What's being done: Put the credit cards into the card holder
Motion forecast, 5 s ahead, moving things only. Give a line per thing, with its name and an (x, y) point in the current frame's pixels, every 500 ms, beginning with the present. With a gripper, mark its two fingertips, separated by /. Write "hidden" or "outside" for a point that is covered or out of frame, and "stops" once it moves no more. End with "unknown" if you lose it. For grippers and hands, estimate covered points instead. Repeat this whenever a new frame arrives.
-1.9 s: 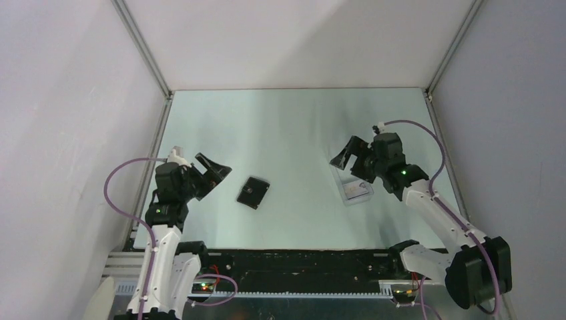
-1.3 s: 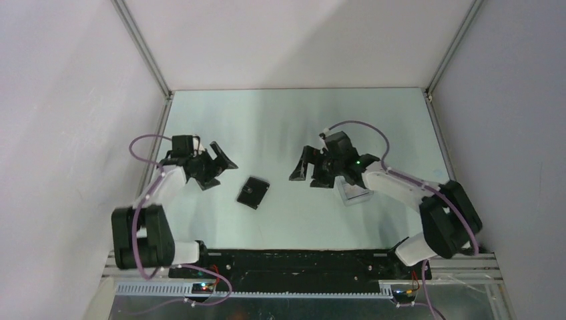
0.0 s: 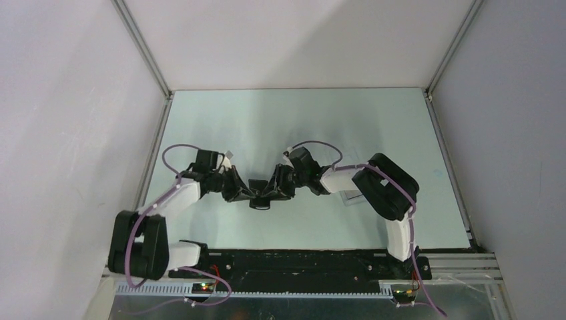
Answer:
black card holder wallet: (259, 194) (260, 173) (259, 161) (260, 161) (272, 155) (277, 160) (281, 162) (285, 162) (288, 156) (289, 153) (292, 158)
robot's left gripper: (255, 196)/(255, 196) (255, 177)/(255, 177) (253, 167)/(253, 167) (251, 168)/(255, 167) (248, 167)/(262, 162) (257, 166)/(278, 165) (251, 164)/(261, 163) (245, 170)/(265, 165) (278, 170)/(285, 163) (287, 163)/(287, 163) (290, 170)/(290, 170)
robot's right gripper: (261, 195)/(267, 198) (269, 158)/(278, 165) (270, 149)/(272, 157) (260, 161)/(260, 161) (272, 155)/(272, 155) (278, 160)/(278, 160) (279, 163)/(280, 163) (282, 163)/(282, 163) (292, 157)/(292, 157) (288, 150)/(290, 152) (294, 144)/(299, 150)

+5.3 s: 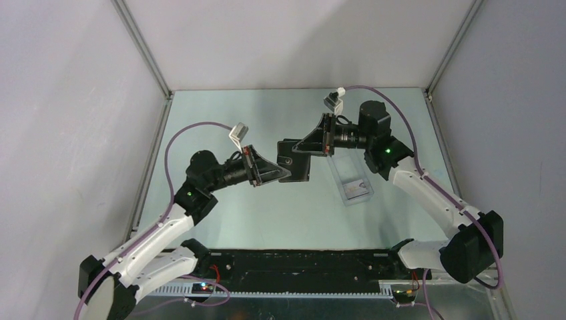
black card holder wallet: (294, 161) (296, 166) (296, 168) (294, 168) (294, 174) stops
robot's left gripper: (290, 172)/(291, 172) (269, 159)/(286, 160) (273, 168)/(297, 174) (266, 167)/(276, 167) (247, 171)/(265, 171) (273, 171)/(291, 173) (281, 174)/(290, 175) (287, 175)/(291, 176) (289, 178)/(290, 178) (256, 193)/(261, 194) (258, 181)/(279, 180)
robot's right gripper: (293, 149)/(293, 150) (295, 156)/(295, 156) (295, 158)/(296, 158) (294, 159)/(294, 159) (293, 164)/(294, 164) stops

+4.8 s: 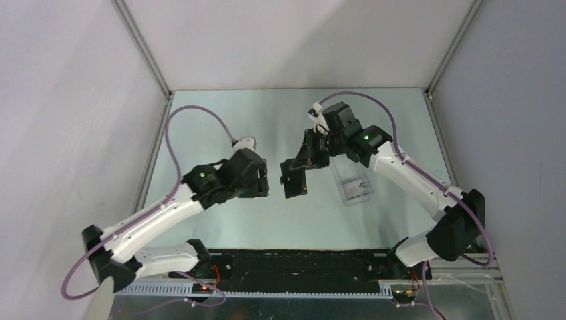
black card holder wallet: (294, 178) (294, 178) (293, 179) (293, 180) (293, 180) (268, 184) (263, 201) (284, 211) (271, 205) (280, 186) (292, 180)
robot's left gripper: (248, 187)/(267, 186) (267, 182)/(286, 181) (269, 183)/(277, 182) (273, 182)/(280, 182) (279, 179)/(279, 179) (265, 177)/(265, 177) (264, 185)/(264, 185) (273, 188)/(273, 188) (274, 184)/(274, 184) (256, 167)/(274, 179) (252, 182)/(268, 186)
robot's right gripper: (292, 168)/(293, 168) (292, 169)/(292, 169) (291, 169)/(292, 169) (291, 170)/(291, 170) (289, 170)/(290, 170) (295, 164)/(314, 165) (296, 179)/(310, 171) (285, 204)/(288, 184) (273, 205)/(273, 195) (280, 184)/(280, 184) (299, 170)/(299, 170)

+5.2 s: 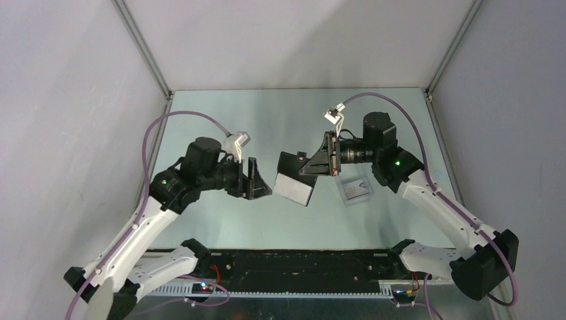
black card holder wallet: (295, 179) (296, 181) (295, 182) (293, 183) (291, 184) (289, 182) (289, 182) (288, 178) (288, 172) (289, 165) (287, 160)
robot's left gripper: (256, 186)/(271, 190) (258, 179)/(273, 182) (264, 179)/(276, 183) (267, 180)/(279, 184) (276, 175)/(286, 180) (286, 179)/(289, 182) (289, 181)/(289, 181) (286, 176)/(286, 176) (285, 175)/(287, 176) (286, 186)/(287, 187) (286, 175)/(286, 175)
robot's right gripper: (299, 171)/(299, 171) (299, 172)/(299, 172) (298, 173)/(298, 173) (297, 175)/(297, 175) (295, 178)/(295, 178) (295, 172)/(295, 172) (299, 167)/(298, 164) (303, 172)/(304, 166) (288, 174)/(288, 174) (289, 166)/(289, 166) (287, 164)/(287, 164)

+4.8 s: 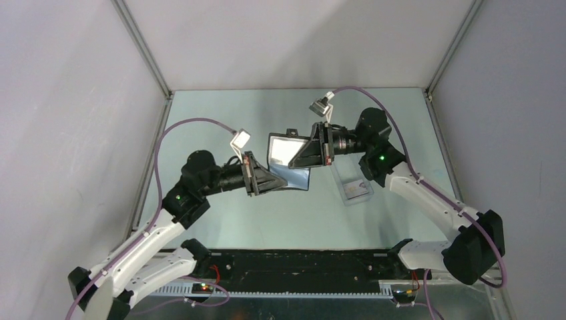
black card holder wallet: (288, 162) (287, 157) (296, 164) (329, 161) (356, 165) (373, 168) (368, 171) (365, 171) (360, 171) (350, 174) (350, 181)
clear plastic tray: (350, 175) (350, 175) (350, 175) (350, 175) (350, 175) (350, 175) (345, 173) (336, 166) (319, 166) (293, 177) (287, 178)
white credit cards: (356, 189) (356, 189) (356, 189) (356, 189) (356, 189) (355, 189) (352, 186) (348, 176) (336, 172) (307, 179) (301, 179)
robot's left gripper: (287, 180)/(287, 180) (281, 173)/(284, 174) (251, 166)/(265, 171) (266, 168)/(285, 167) (303, 159)/(321, 158) (319, 154)/(336, 153) (326, 153)/(334, 153) (325, 154)/(325, 154) (294, 168)/(294, 168) (264, 184)/(264, 184) (256, 185)/(260, 184)
robot's right gripper: (288, 165)/(288, 165) (286, 165)/(286, 165) (296, 162)/(296, 162) (327, 160)/(327, 160) (373, 159)/(373, 159) (371, 165)/(371, 165) (367, 168)/(367, 168) (364, 169)/(364, 169) (360, 167)/(360, 167) (350, 170)/(350, 170) (346, 177)/(346, 177)

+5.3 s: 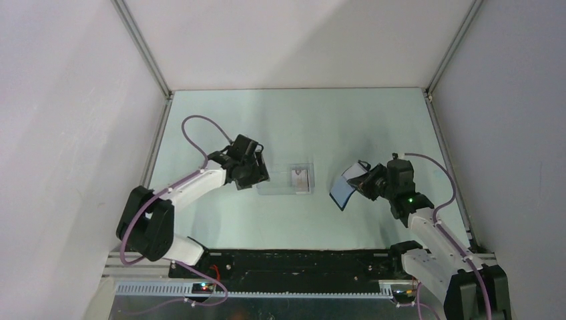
black card holder wallet: (350, 185) (352, 191) (354, 198) (355, 202) stops
robot's left gripper: (251, 185)/(267, 179) (248, 169)/(267, 163) (247, 168)/(267, 163) (253, 171)/(273, 167) (268, 171)/(285, 168) (279, 178)/(290, 175) (289, 180)/(293, 179) (297, 178)/(299, 178) (288, 174)/(299, 172) (290, 182)/(300, 180) (295, 183)/(305, 181)
robot's right gripper: (349, 181)/(349, 181) (354, 182)/(355, 184) (360, 184)/(365, 205) (359, 182)/(366, 204) (333, 170)/(348, 184) (311, 169)/(322, 175) (311, 176)/(313, 177) stops

